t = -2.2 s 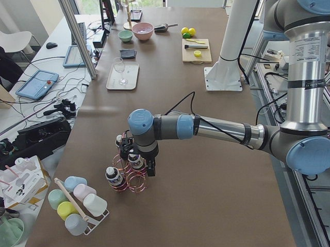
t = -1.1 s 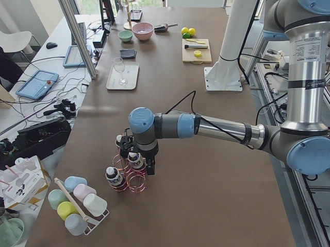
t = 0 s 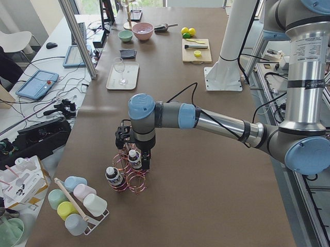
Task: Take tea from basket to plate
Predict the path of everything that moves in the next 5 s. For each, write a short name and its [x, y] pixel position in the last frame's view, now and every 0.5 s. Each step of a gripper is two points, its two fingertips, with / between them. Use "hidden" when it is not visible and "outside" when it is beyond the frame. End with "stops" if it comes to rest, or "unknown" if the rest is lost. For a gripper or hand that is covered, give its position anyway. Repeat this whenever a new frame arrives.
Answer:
right gripper: [146, 169]/[145, 160] [143, 164]/[142, 155] [141, 158]/[139, 150] [138, 153]/[135, 146] [133, 151]/[127, 146] [128, 150]/[119, 146] [127, 148]/[116, 147] stops

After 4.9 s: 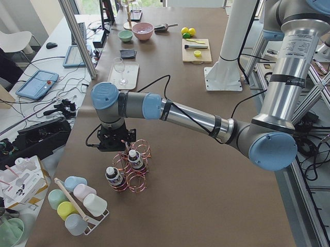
copper wire basket: [132, 166] [132, 166] [132, 166] [134, 165] [136, 163] [138, 152] [140, 138] [146, 109] [151, 81] [154, 72] [156, 68]
tea bottle with white cap: [123, 147] [123, 147] [123, 147] [125, 146] [126, 144] [127, 134] [129, 120] [135, 95] [142, 70] [145, 61] [147, 58]
tea bottle with white cap: [116, 179] [116, 179] [116, 179] [118, 178] [121, 177] [123, 165] [126, 150] [134, 121] [142, 91] [146, 82] [148, 77]
tea bottle with white cap: [137, 162] [137, 162] [137, 162] [138, 161] [140, 159] [143, 147] [146, 132] [151, 105] [156, 79] [159, 69] [161, 66]
right gripper: [127, 148]/[118, 148] [125, 148]/[119, 148] [124, 148]/[120, 148] [124, 147]/[120, 147] [123, 146]/[120, 146] [125, 130]/[121, 130] [127, 110]/[123, 110] [137, 79]/[132, 79] [146, 48]/[142, 48] [150, 41]/[146, 41] [154, 37]/[149, 37]

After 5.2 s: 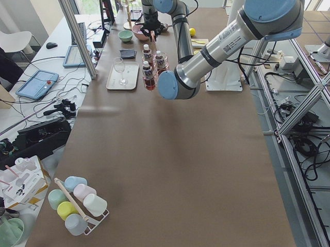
copper wire basket: [156, 67] [163, 65] [168, 64] [169, 65] stops
tea bottle with white cap: [148, 57] [155, 56] [161, 56] [162, 57] stops
tea bottle with white cap: [148, 76] [155, 73] [161, 72] stops
tea bottle with white cap: [161, 65] [168, 62] [173, 62] [174, 63] stops
right gripper: [155, 36]/[151, 36] [163, 36]/[159, 36] [167, 37]/[163, 37] [168, 38]/[164, 38] [169, 39]/[166, 39] stops
left gripper: outside outside outside outside outside outside outside outside [150, 5]/[154, 8] [150, 9]/[155, 12] [152, 14]/[157, 17]

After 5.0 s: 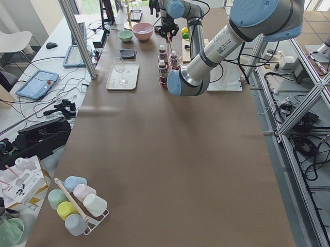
left gripper: [152, 14]/[157, 17] [156, 26]/[162, 28] [159, 37]/[167, 38] [160, 41]/[168, 43] [160, 44]/[168, 46] [161, 46]/[168, 47] stops

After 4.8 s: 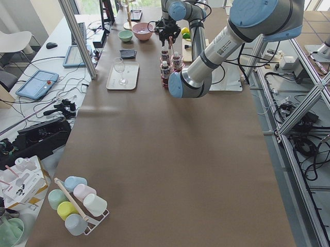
tea bottle with white cap: [165, 59] [165, 58] [166, 58] [166, 58] [167, 57] [167, 56] [167, 55] [167, 54] [166, 53] [166, 51] [166, 50]
left gripper: [163, 46]/[169, 48] [163, 46]/[168, 48] [164, 47]/[168, 48] [164, 47]/[168, 48] [165, 46]/[169, 47] [165, 44]/[169, 45] [165, 43]/[169, 44] [165, 42]/[169, 43] [164, 41]/[168, 42] [163, 39]/[167, 40] [163, 38]/[167, 39]

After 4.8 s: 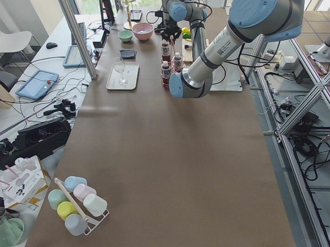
copper wire basket: [173, 69] [173, 69] [173, 69] [173, 69] [173, 69] [172, 69] [172, 72] [170, 78] [169, 84] [168, 95] [168, 110]
tea bottle with white cap: [166, 50] [166, 49] [166, 48] [166, 46] [159, 43] [151, 41] [144, 41] [136, 44] [128, 48] [125, 52] [124, 55]
tea bottle with white cap: [166, 75] [166, 75] [166, 75] [166, 75] [166, 75] [166, 75] [165, 78] [163, 85] [161, 92] [159, 104] [156, 120]
tea bottle with white cap: [178, 65] [178, 65] [178, 65] [178, 65] [178, 66] [177, 66] [177, 69] [176, 75] [175, 82] [174, 93] [174, 108]
right gripper: [174, 41]/[170, 41] [174, 41]/[170, 41] [174, 41]/[170, 41] [174, 41]/[170, 41] [174, 41]/[170, 41] [174, 41]/[170, 41] [173, 43]/[169, 43] [172, 49]/[168, 49] [170, 55]/[166, 55] [168, 66]/[164, 66] [165, 81]/[160, 81]
left gripper: [163, 39]/[167, 40] [163, 37]/[167, 38] [163, 35]/[167, 36] [163, 33]/[167, 34] [155, 29]/[159, 31] [148, 26]/[152, 27] [140, 25]/[144, 27] [132, 29]/[136, 31] [124, 33]/[128, 35] [121, 37]/[124, 39] [120, 41]/[124, 43]

